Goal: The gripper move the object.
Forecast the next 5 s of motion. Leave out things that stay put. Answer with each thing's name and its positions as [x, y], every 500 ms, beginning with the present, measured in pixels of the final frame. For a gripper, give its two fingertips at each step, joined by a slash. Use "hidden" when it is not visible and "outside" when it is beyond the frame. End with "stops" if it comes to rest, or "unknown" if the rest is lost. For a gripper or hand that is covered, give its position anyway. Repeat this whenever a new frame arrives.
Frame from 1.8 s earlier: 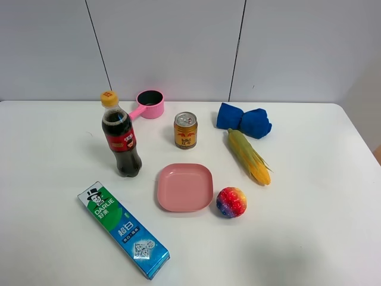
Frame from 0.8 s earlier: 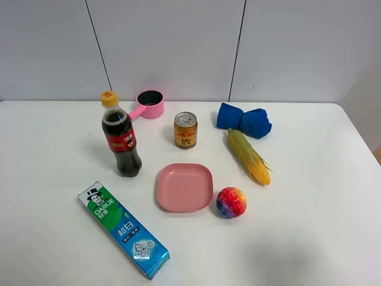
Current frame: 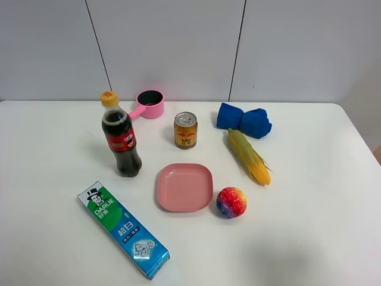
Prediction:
black robot gripper: outside [9, 92]/[8, 83] [48, 120]/[47, 113] [49, 122]/[48, 114] [51, 123]/[48, 116] [57, 126]/[52, 118] [84, 134]/[69, 124] [110, 142]/[86, 129] [125, 143]/[95, 129] [131, 139]/[100, 126] [135, 134]/[105, 124]

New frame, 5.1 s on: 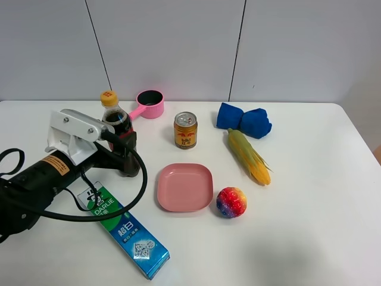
cola bottle with yellow cap: [121, 136] [126, 135] [131, 134] [133, 132] [128, 117] [174, 100] [247, 93] [281, 112] [280, 128] [279, 151] [276, 168]
black robot gripper: [135, 134]/[106, 124] [142, 132]/[113, 123] [149, 130]/[120, 121] [152, 129]/[123, 120] [151, 120]/[116, 107] [202, 110]/[160, 90] [280, 107]/[234, 83] [314, 123]/[270, 101] [310, 135]/[271, 116] [306, 159]/[271, 140] [301, 177]/[269, 157]

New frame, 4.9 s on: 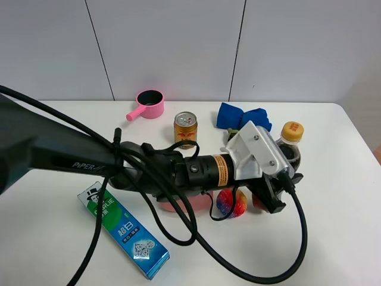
cola bottle with yellow cap: [277, 167] [275, 174] stops
black robot gripper: [302, 176]/[270, 156] [299, 182]/[268, 163] [299, 184]/[268, 165] [299, 184]/[268, 165] [299, 184]/[268, 165] [306, 180]/[272, 152] [312, 178]/[275, 141] [315, 174]/[281, 132] [303, 173]/[261, 124] [215, 129]/[185, 94] [112, 77]/[100, 60]

